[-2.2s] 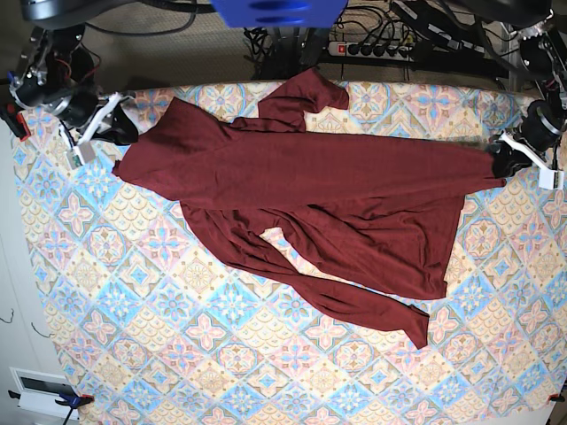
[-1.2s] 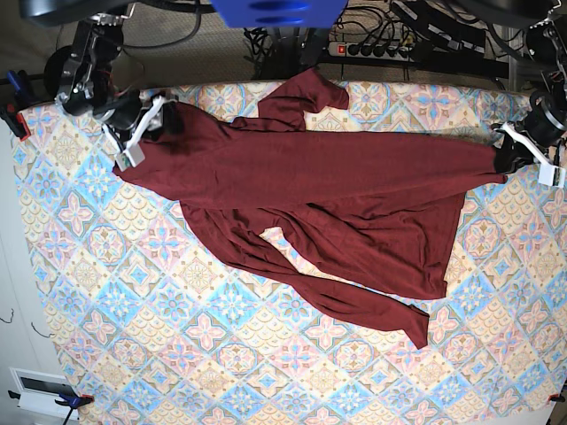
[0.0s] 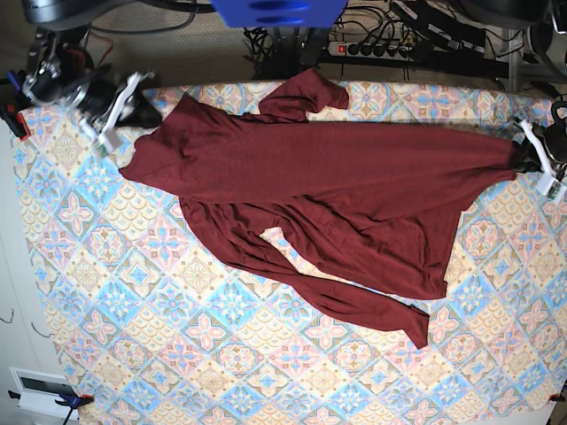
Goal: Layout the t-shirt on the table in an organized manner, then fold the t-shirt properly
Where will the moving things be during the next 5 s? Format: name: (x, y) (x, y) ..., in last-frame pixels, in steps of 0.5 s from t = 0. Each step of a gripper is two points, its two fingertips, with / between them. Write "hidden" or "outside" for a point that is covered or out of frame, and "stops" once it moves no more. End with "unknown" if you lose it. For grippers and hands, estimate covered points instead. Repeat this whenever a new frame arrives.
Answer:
maroon long-sleeved t-shirt: (322, 195) (327, 190) (332, 187) (332, 187) (332, 189) (331, 191) (326, 197) stops
robot's left gripper: (516, 161)/(515, 160) (543, 143)/(541, 142) (532, 139)/(531, 137) (533, 140)/(532, 139) (528, 137)/(527, 136) (523, 133)/(522, 132) (519, 131)/(517, 130) (512, 138)/(511, 137) (506, 141)/(504, 140) (504, 146)/(503, 145) (504, 146)/(502, 145)
robot's right gripper: (160, 111)/(158, 112) (130, 179)/(117, 185) (187, 193)/(174, 202) (199, 188)/(186, 198) (195, 220)/(193, 222) (177, 277)/(175, 278) (166, 307)/(161, 310) (185, 261)/(172, 272) (149, 188)/(133, 197) (177, 134)/(163, 141) (204, 141)/(191, 146)

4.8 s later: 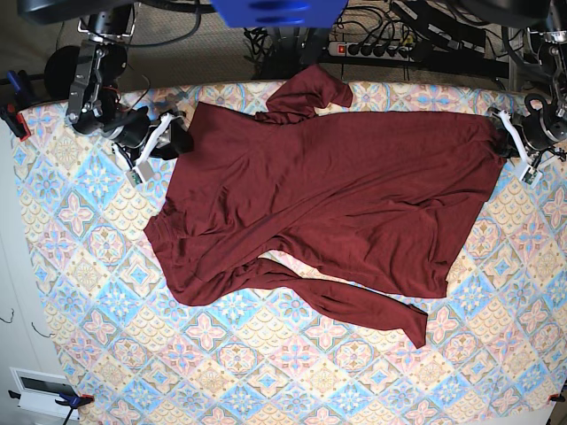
maroon long-sleeved t-shirt: (324, 197) (324, 197) (322, 197) (322, 197) (323, 197) (318, 197) (310, 191) (307, 189) (301, 207) stops
robot's left gripper: (504, 146)/(502, 146) (504, 147)/(502, 146) (504, 146)/(502, 146) (503, 145)/(502, 145) (503, 146)/(502, 146) (504, 147)/(502, 146) (500, 141)/(499, 140) (530, 154)/(529, 154) (513, 182)/(512, 182) (485, 199)/(482, 200) (488, 194)/(471, 197)
robot's right gripper: (192, 134)/(179, 139) (202, 143)/(201, 144) (170, 124)/(169, 125) (173, 134)/(155, 139) (217, 139)/(200, 144) (187, 132)/(186, 133) (175, 91)/(174, 91) (181, 97)/(180, 98) (163, 147)/(162, 148) (166, 137)/(160, 138) (174, 137)/(151, 147)

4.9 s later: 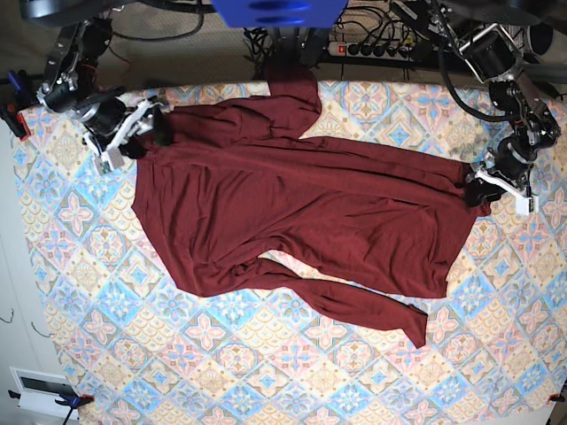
robot's left gripper: (483, 195)/(467, 198) (496, 182)/(470, 179) (390, 143)/(365, 126) (343, 109)/(322, 85) (315, 106)/(296, 82) (333, 113)/(331, 111) (373, 203)/(372, 202) (397, 210)/(379, 202) (407, 151)/(387, 137) (371, 133)/(353, 121) (424, 166)/(423, 166)

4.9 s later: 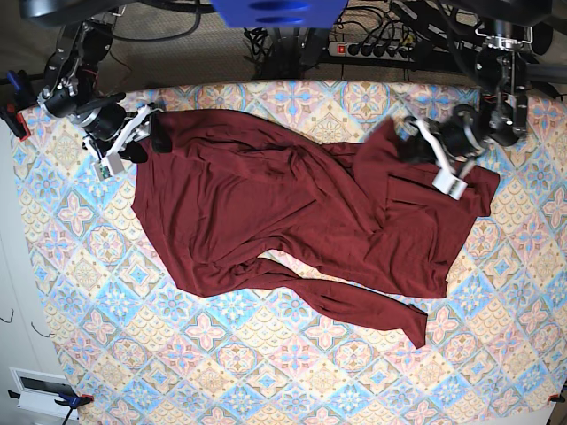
robot's left gripper: (405, 151)/(404, 150) (471, 208)/(470, 208) (497, 210)/(497, 210) (498, 224)/(465, 224) (471, 268)/(446, 273) (454, 275)/(438, 283) (423, 274)/(405, 281) (441, 274)/(440, 274) (450, 268)/(449, 268) (471, 270)/(470, 271) (481, 273)/(480, 273)
robot's right gripper: (169, 140)/(148, 148) (169, 139)/(149, 147) (170, 139)/(149, 147) (162, 179)/(141, 188) (137, 230)/(117, 235) (140, 226)/(121, 228) (138, 243)/(119, 242) (166, 251)/(147, 256) (173, 232)/(154, 238) (170, 236)/(169, 236) (165, 262)/(164, 263)

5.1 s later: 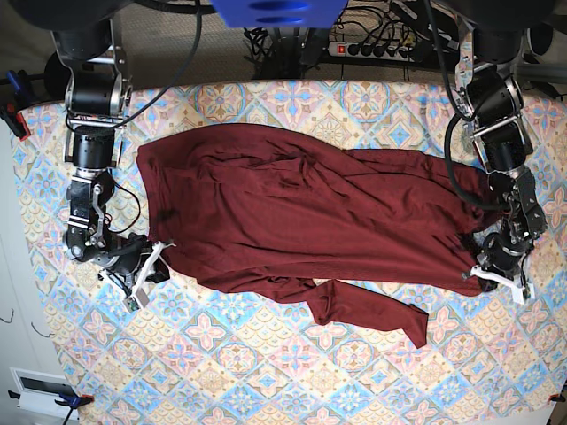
robot's left gripper: (483, 280)/(482, 280) (482, 280)/(481, 280) (479, 280)/(478, 280) (475, 279)/(475, 280) (471, 280)/(470, 280) (472, 255)/(471, 255) (470, 260)/(469, 260) (470, 260)/(469, 260) (470, 260)/(469, 260) (470, 257)/(469, 257) (484, 239)/(484, 239)
robot's right gripper: (164, 266)/(164, 266) (172, 255)/(155, 261) (186, 246)/(170, 253) (181, 248)/(180, 249) (166, 262)/(164, 263) (166, 248)/(163, 250) (172, 267)/(153, 271) (190, 260)/(172, 267) (189, 256)/(188, 257) (187, 246)/(186, 247) (160, 227)/(159, 227)

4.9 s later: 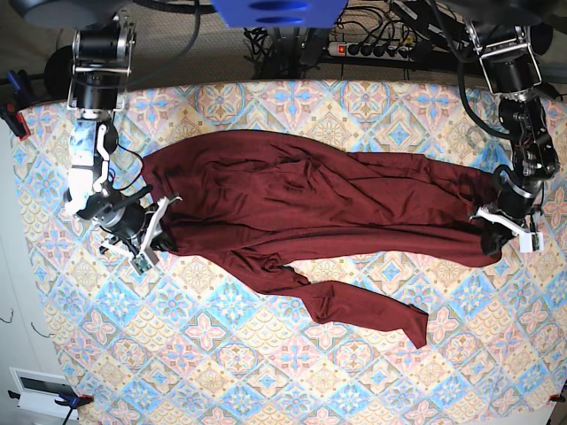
maroon long-sleeved t-shirt: (315, 212) (315, 205) (315, 204) (315, 203) (315, 203) (315, 203) (315, 203) (315, 203) (316, 202) (316, 200) (314, 197)
robot's left gripper: (485, 246)/(484, 246) (494, 233)/(493, 233) (481, 208)/(480, 208) (488, 192)/(478, 190) (494, 232)/(480, 236) (476, 234)/(462, 239) (473, 232)/(459, 237) (473, 231)/(458, 236) (472, 229)/(458, 234) (473, 229)/(458, 234) (468, 225)/(453, 230)
robot's right gripper: (166, 236)/(165, 236) (152, 208)/(150, 208) (151, 196)/(150, 197) (156, 179)/(143, 188) (156, 226)/(140, 235) (221, 258)/(205, 267) (266, 252)/(253, 261) (261, 262)/(247, 269) (288, 245)/(275, 254) (274, 243)/(272, 244) (268, 235)/(266, 237)

